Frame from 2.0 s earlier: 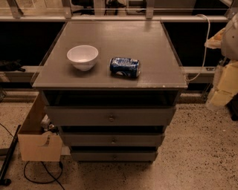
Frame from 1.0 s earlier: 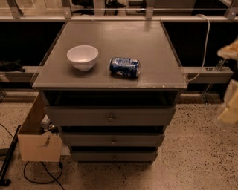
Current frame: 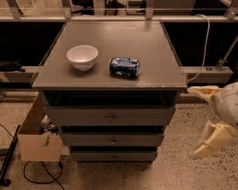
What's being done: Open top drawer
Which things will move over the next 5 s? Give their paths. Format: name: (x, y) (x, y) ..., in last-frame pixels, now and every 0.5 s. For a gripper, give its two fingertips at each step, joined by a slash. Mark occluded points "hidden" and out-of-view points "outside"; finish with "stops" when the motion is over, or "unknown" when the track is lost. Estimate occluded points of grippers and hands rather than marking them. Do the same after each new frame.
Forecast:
robot gripper with yellow fingers: (188, 90)/(190, 156) (177, 91)/(182, 155) (169, 99)/(173, 159) (161, 111)/(163, 165) (151, 109)/(150, 158) (150, 102)/(147, 150) (149, 99)/(146, 147) (150, 96)/(146, 143) (150, 96)/(147, 141) (151, 96)/(148, 139) (146, 95)/(145, 137)

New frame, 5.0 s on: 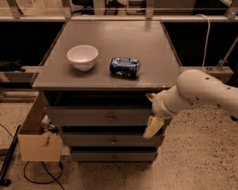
robot gripper with yellow fingers: (146, 95)/(145, 137) (149, 98)/(146, 139) (147, 96)/(144, 136) (146, 92)/(142, 132) (149, 95)/(143, 133) (150, 96)/(142, 134) (145, 93)/(137, 130) (147, 95)/(138, 130) (145, 98)/(138, 127) (146, 101)/(141, 123) (146, 104)/(144, 118)

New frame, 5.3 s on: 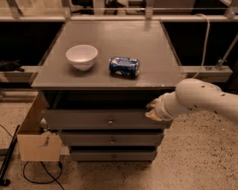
robot gripper with yellow fingers: (146, 106)/(145, 115) (147, 108)/(146, 116) (147, 107)/(145, 120) (148, 106)/(144, 125) (150, 101)/(144, 130) (148, 106)/(145, 120) (148, 109)/(147, 118) (149, 113)/(148, 118) (148, 114)/(147, 118) (149, 113)/(146, 126) (151, 110)/(145, 132)

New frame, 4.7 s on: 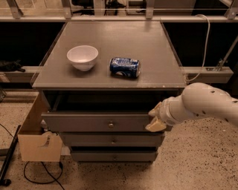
robot gripper with yellow fingers: (149, 113)/(146, 128) (152, 108)/(145, 134) (155, 103)/(145, 141) (155, 102)/(144, 138) (154, 105)/(146, 128) (153, 106)/(148, 121) (152, 107)/(148, 121) (152, 107)/(148, 121) (152, 107)/(147, 121) (153, 106)/(145, 132) (151, 106)/(144, 129)

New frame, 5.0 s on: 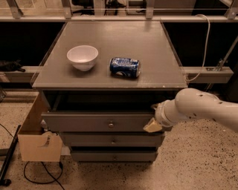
gray top drawer: (110, 110) (110, 111) (110, 112) (110, 113) (110, 113) (110, 113) (110, 114) (110, 114) (110, 114) (110, 115) (110, 117)
robot gripper with yellow fingers: (151, 106)/(144, 129) (152, 109)/(146, 125) (152, 111)/(148, 125) (152, 112)/(148, 126) (152, 112)/(148, 126) (152, 112)/(148, 127) (152, 112)/(146, 132) (155, 108)/(146, 142) (155, 108)/(145, 139) (156, 115)/(150, 133) (156, 118)/(152, 132)

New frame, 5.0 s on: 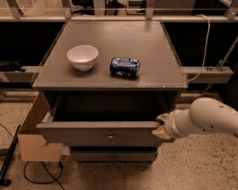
gray top drawer: (110, 117) (110, 117) (110, 118) (110, 118) (110, 119) (110, 119) (110, 119) (110, 120) (110, 121) stops
robot gripper with yellow fingers: (156, 118)/(152, 132) (156, 119)/(152, 132) (157, 119)/(153, 132) (157, 120)/(152, 136) (157, 121)/(150, 145) (161, 120)/(152, 150) (166, 118)/(153, 154) (169, 122)/(158, 149) (168, 124)/(159, 145) (167, 126)/(161, 142) (165, 127)/(161, 140)

